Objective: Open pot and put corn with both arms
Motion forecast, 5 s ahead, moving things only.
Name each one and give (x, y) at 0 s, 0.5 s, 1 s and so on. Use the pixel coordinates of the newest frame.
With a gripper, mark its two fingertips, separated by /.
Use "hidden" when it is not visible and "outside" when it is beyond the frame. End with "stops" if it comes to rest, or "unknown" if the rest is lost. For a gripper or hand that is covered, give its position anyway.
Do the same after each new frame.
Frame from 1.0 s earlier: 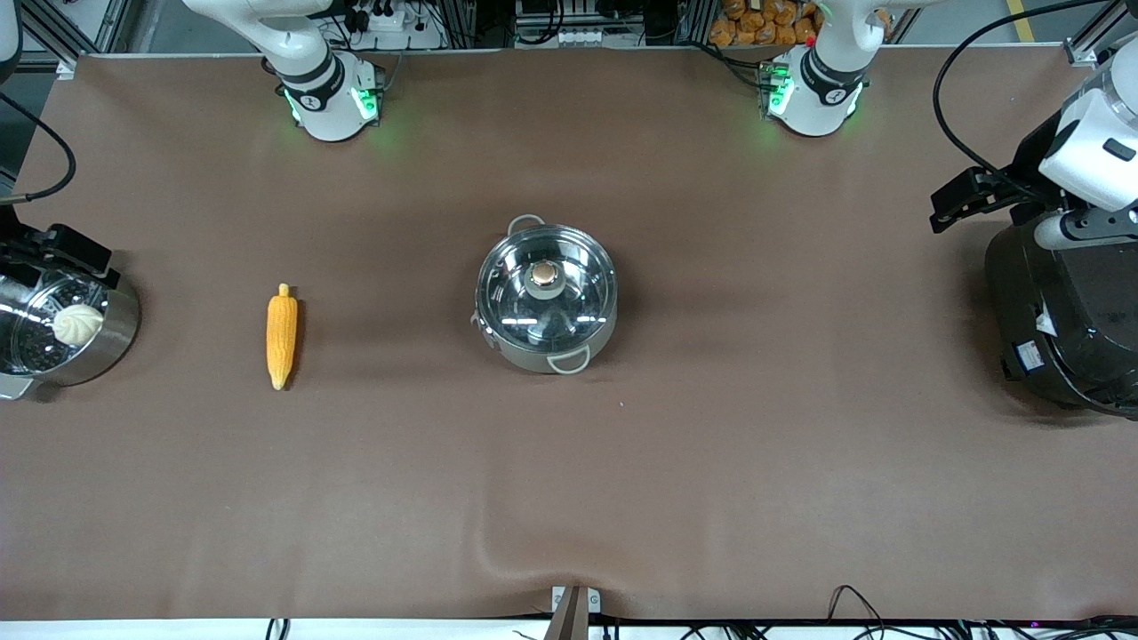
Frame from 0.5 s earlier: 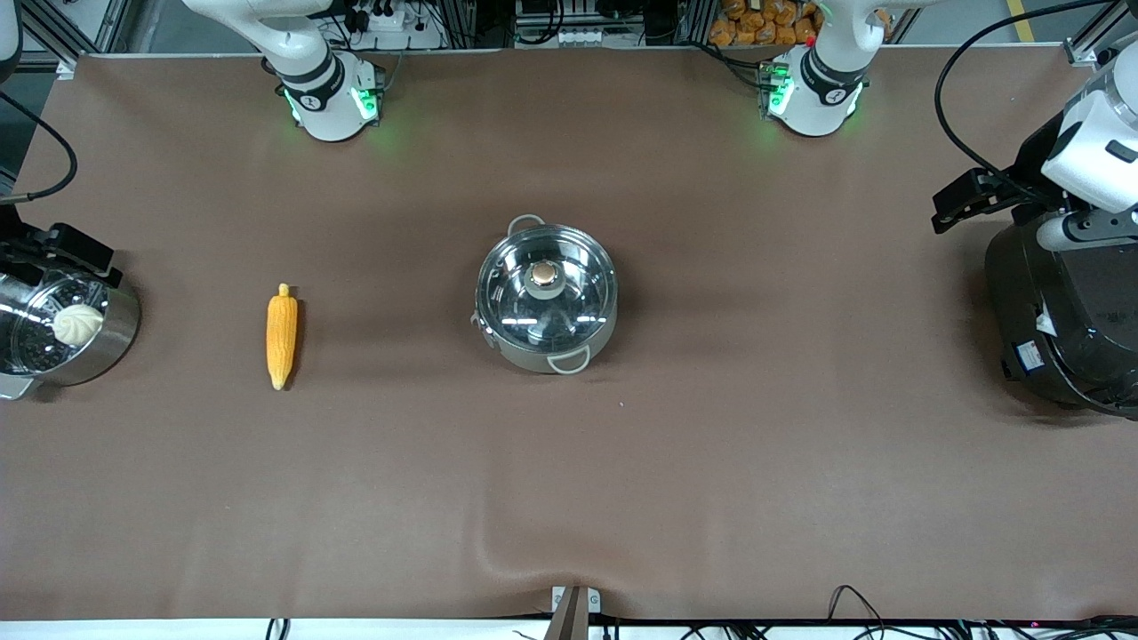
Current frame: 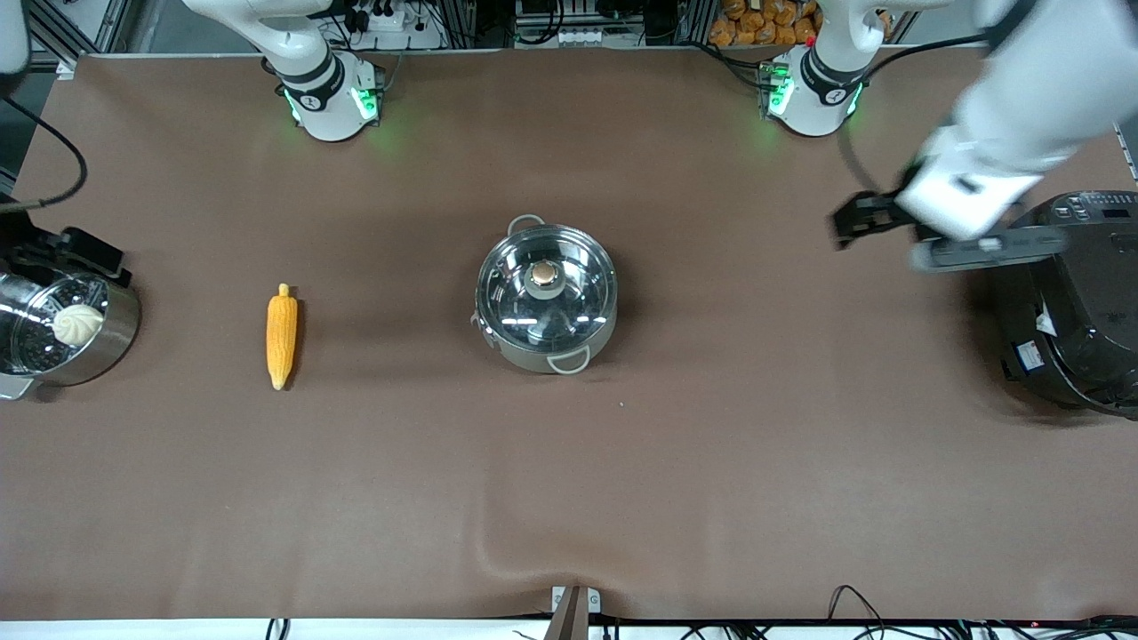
yellow corn cob: (281, 336) (281, 336) (281, 336) (281, 336) (280, 336) (280, 336) (281, 337) (279, 339) (280, 341) (344, 325) (446, 293)
glass pot lid with knob: (546, 286) (546, 286) (546, 286) (546, 286) (546, 286) (546, 286) (546, 286) (572, 281) (683, 271) (800, 314) (805, 319)
robot's left gripper: (841, 245)/(911, 237) (680, 259)/(744, 246) (563, 287)/(614, 262) (527, 284)/(569, 252) (525, 292)/(561, 262) (526, 289)/(557, 263) (532, 286)/(552, 269) (539, 283)/(560, 264) (670, 263)/(696, 242) (810, 316)/(837, 301) (807, 325)/(832, 313)
robot's right gripper: (54, 281)/(125, 282) (135, 342)/(196, 341) (226, 376)/(277, 371) (241, 365)/(289, 356) (252, 355)/(297, 345) (244, 351)/(288, 342) (249, 351)/(291, 341) (272, 351)/(290, 346) (262, 357)/(279, 353) (341, 335)/(360, 334) (434, 301)/(453, 302)

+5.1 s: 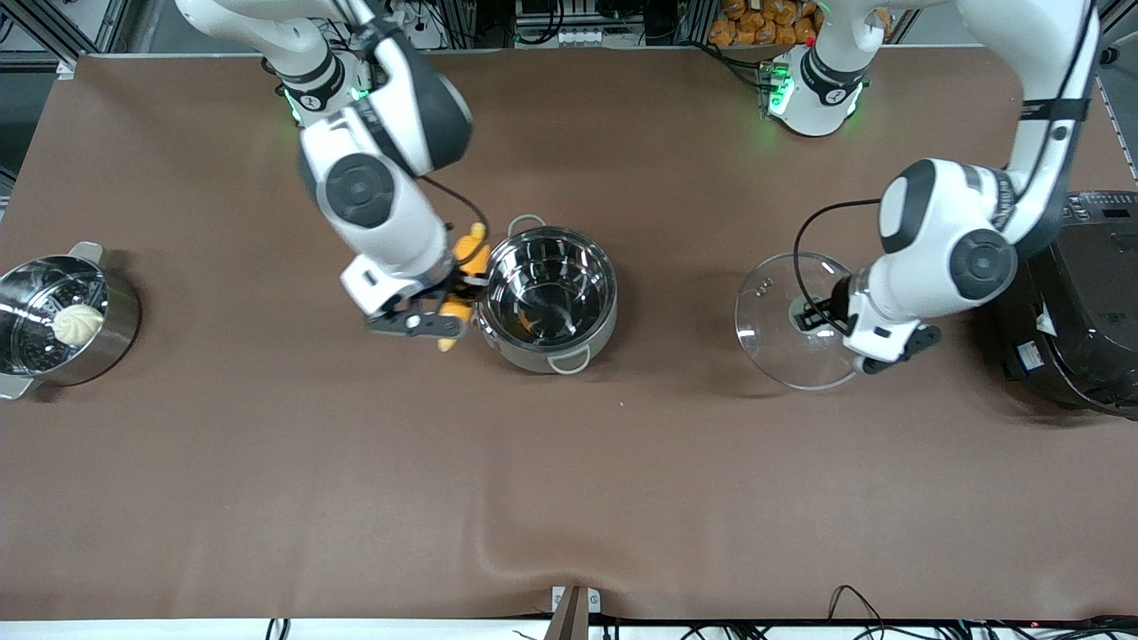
yellow corn cob: (462, 288) (532, 285) (541, 291) (549, 296) stops
robot's left gripper: (802, 321)/(825, 309) (789, 308)/(810, 297) (799, 309)/(819, 298) (807, 323)/(838, 305) (857, 332)/(900, 307) (919, 306)/(972, 282) (957, 249)/(1021, 234) (958, 241)/(1026, 232) (954, 241)/(1025, 232) (951, 240)/(1023, 231) (950, 233)/(1023, 223)
robot's right gripper: (448, 299)/(467, 300) (522, 292)/(540, 294) (532, 293)/(551, 295) (504, 302)/(555, 310) (430, 306)/(483, 321) (229, 304)/(290, 309) (92, 298)/(159, 296) (60, 284)/(130, 282) (49, 283)/(120, 280) (53, 274)/(124, 271) (58, 272)/(128, 269)

